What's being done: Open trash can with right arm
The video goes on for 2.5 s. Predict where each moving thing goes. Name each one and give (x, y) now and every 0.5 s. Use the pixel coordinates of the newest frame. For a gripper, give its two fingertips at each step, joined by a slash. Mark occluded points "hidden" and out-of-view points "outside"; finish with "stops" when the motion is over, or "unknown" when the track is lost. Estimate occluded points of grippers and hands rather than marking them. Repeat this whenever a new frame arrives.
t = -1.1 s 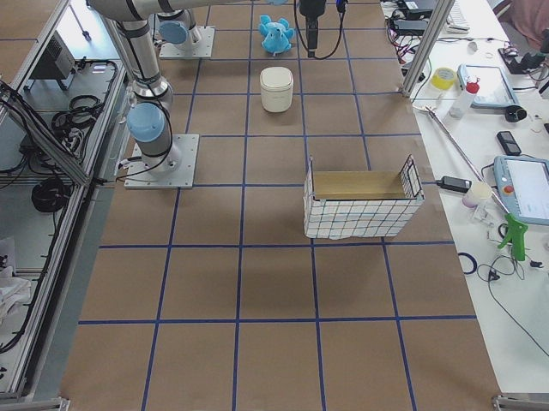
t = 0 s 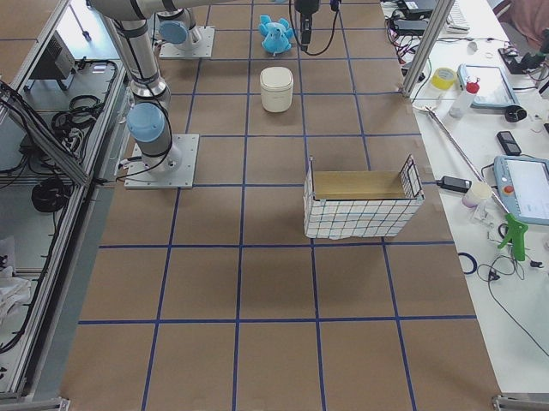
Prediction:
black robot gripper: (305, 51)/(305, 50) (293, 60)/(293, 58) (286, 68)/(286, 67) (282, 77)/(282, 75) (281, 79)/(281, 78) (286, 66)/(286, 64)

